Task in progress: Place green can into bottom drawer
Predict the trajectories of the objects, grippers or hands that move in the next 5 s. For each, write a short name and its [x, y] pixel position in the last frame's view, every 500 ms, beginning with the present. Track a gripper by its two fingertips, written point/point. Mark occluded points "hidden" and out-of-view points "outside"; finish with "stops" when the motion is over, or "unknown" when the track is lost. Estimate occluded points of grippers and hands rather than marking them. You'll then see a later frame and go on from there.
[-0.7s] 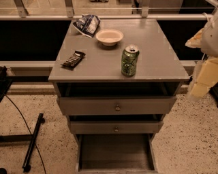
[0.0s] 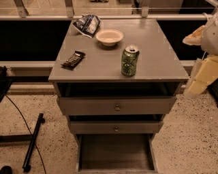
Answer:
green soda can: [130, 60] [130, 60] [130, 60] [130, 60] [130, 60] [130, 60] [130, 60] [136, 62] [136, 76] [133, 92] [131, 98]
robot gripper: [187, 95]/[184, 41] [167, 83]/[170, 31] [146, 70]/[157, 21] [132, 65]/[143, 23] [125, 67]/[137, 33] [125, 66]/[134, 39] [126, 57]/[131, 46] [133, 60]/[138, 46] [132, 78]/[136, 60] [129, 98]/[131, 76] [126, 103]/[129, 83]

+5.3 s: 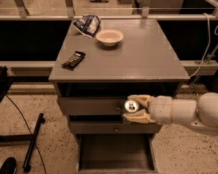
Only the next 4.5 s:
green soda can: [129, 111] [131, 126] [130, 133] [128, 135] [128, 142] [129, 150] [130, 153] [130, 155] [129, 155] [127, 155]
robot gripper: [124, 116]/[129, 98] [126, 130]/[130, 113] [125, 137]/[129, 121] [123, 139]/[127, 124] [123, 147]/[127, 132] [125, 154]/[128, 140] [125, 157]/[129, 144] [126, 159]/[130, 147] [125, 159]/[129, 148] [123, 159]/[127, 147]

